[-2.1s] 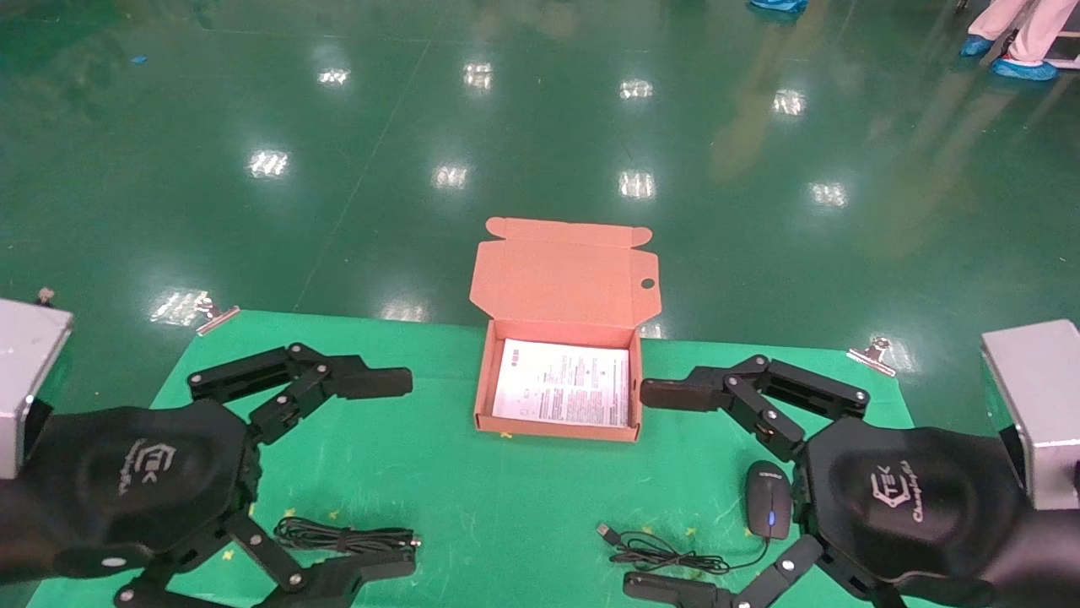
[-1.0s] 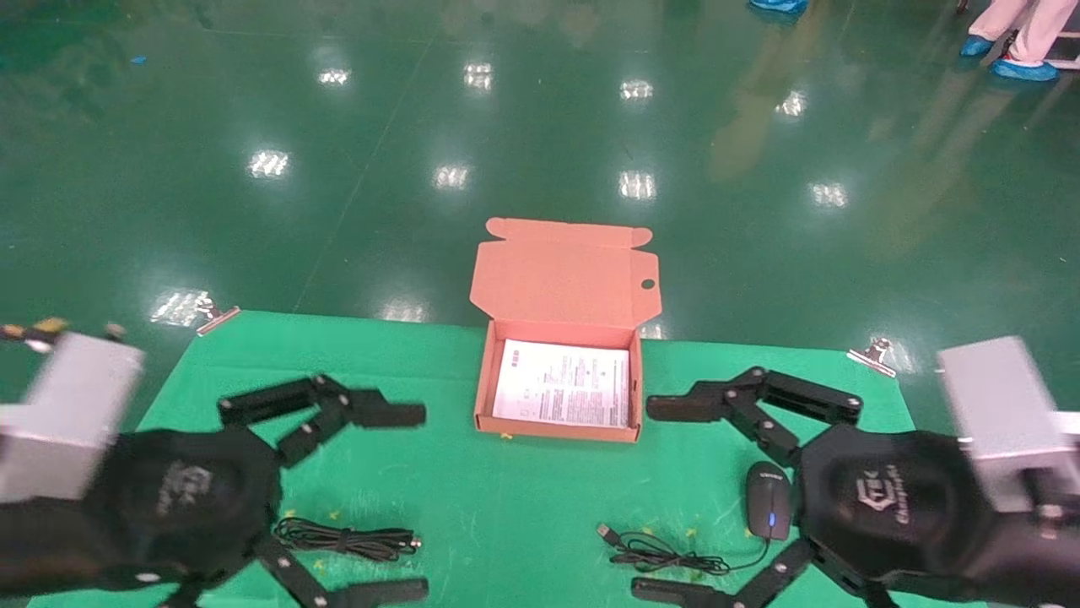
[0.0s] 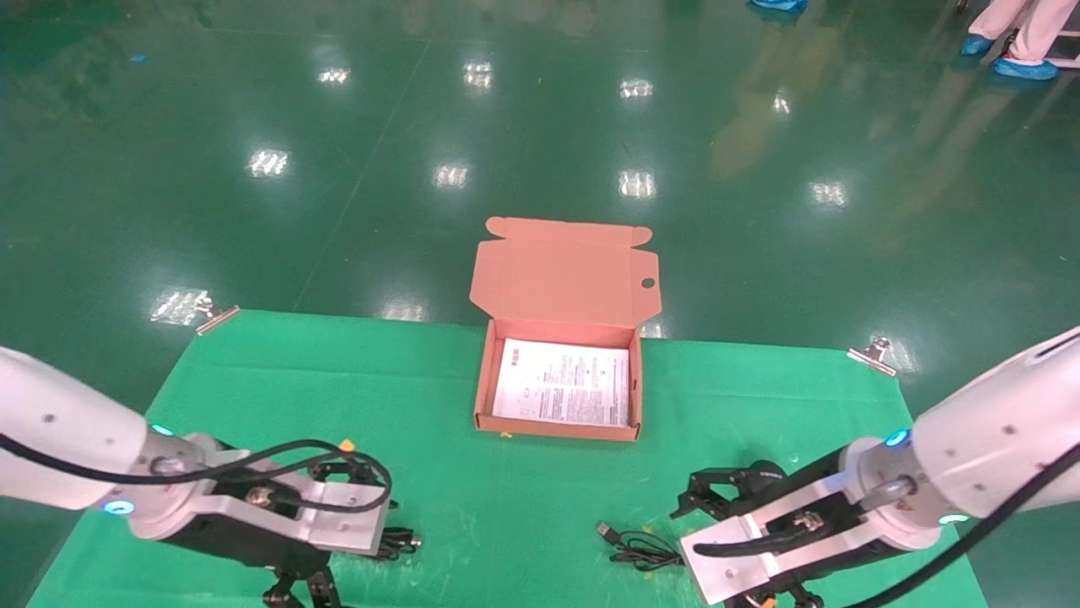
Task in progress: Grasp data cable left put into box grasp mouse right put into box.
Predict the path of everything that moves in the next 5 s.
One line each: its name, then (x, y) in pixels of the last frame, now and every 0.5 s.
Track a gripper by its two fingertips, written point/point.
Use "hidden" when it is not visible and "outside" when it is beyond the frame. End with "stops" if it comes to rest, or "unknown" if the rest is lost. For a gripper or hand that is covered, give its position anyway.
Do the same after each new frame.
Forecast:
black bundled data cable: (346, 539) (346, 539) (346, 539) (346, 539) (346, 539) (346, 539) (345, 536) (337, 521) (330, 422) (367, 263) (396, 182)
black wired mouse: (768, 502) (768, 502) (768, 502) (768, 502) (768, 502) (768, 502) (767, 501) (768, 487) (750, 399) (632, 237) (590, 205)
robot's left gripper: outside/(387, 532) (340, 594)/(361, 520) (337, 586)/(347, 518) (330, 578)/(338, 512) (331, 574)/(338, 515) (335, 567)/(340, 526) (336, 556)/(338, 540) (319, 541)/(321, 531) (317, 444)/(318, 435) (348, 309)/(348, 300) (379, 208)/(378, 198)
robot's right gripper: outside/(675, 536) outside/(695, 541) (702, 605)/(680, 534) (698, 595)/(678, 527) (695, 591)/(677, 529) (690, 581)/(677, 540) (686, 567)/(682, 553) (713, 505)/(712, 499) (719, 345)/(719, 340) (644, 175)/(645, 169) (576, 93)/(576, 87)

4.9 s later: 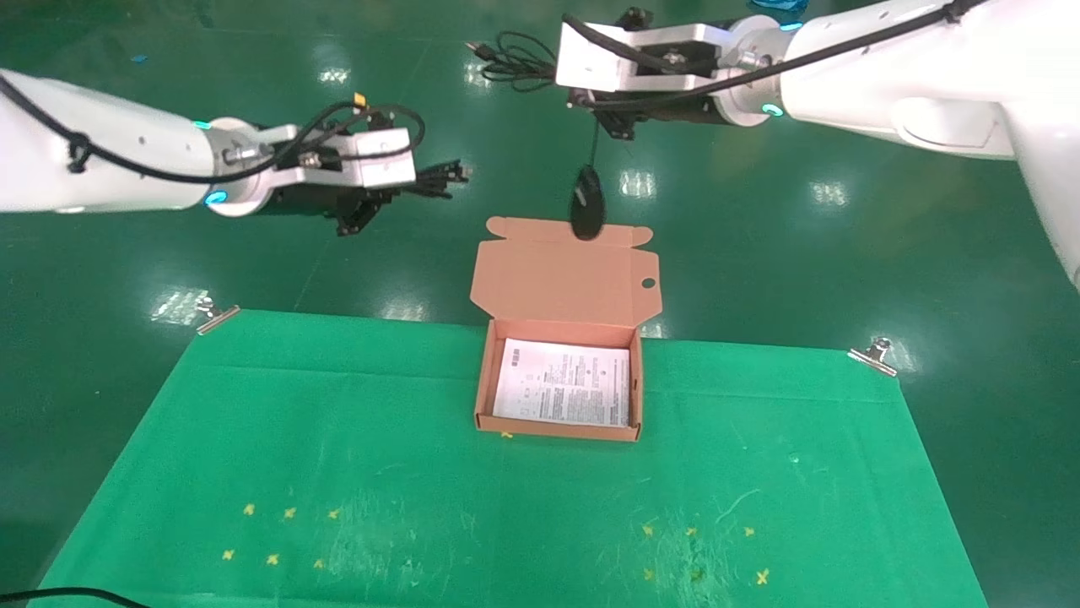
black bundled data cable: (395, 182) (398, 182) (368, 252) (328, 278) (326, 279) (326, 279) (327, 279) (356, 288) (453, 316) (510, 342) (556, 363)
black wired mouse: (587, 204) (602, 208) (562, 279) (558, 327) (523, 364) (523, 387) (539, 397) (541, 400) stops
robot's left gripper: (375, 222)/(374, 212) (383, 199)/(382, 190) (354, 261)/(353, 252) (309, 296)/(308, 287) (306, 298)/(305, 289) (306, 298)/(305, 289) (306, 298)/(305, 289) (320, 302)/(320, 294) (433, 322)/(434, 314) (514, 352)/(515, 344) (537, 371)/(539, 364)
robot's right gripper: (585, 101)/(585, 95) (566, 94)/(567, 88) (559, 174)/(559, 168) (537, 239)/(538, 234) (506, 278)/(506, 273) (511, 306)/(513, 302) (551, 335)/(552, 331) (554, 339)/(556, 333) (629, 322)/(639, 297) (735, 314)/(757, 261) (762, 328)/(789, 263)

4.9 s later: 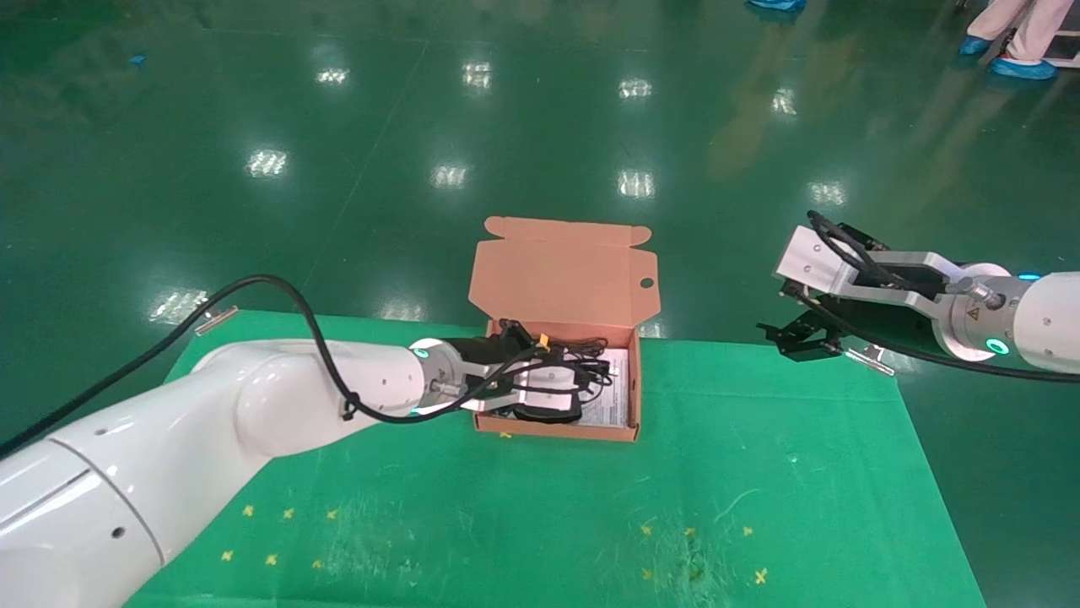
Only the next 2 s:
robot's left gripper: (535, 369)/(536, 361) (539, 375)/(541, 367) (528, 367)/(530, 349) (461, 260)/(458, 220) (456, 302)/(435, 246)
robot's right gripper: (761, 325)/(788, 262) (763, 331)/(790, 265) (766, 323)/(794, 257) (796, 261)/(829, 189) (754, 329)/(786, 263)

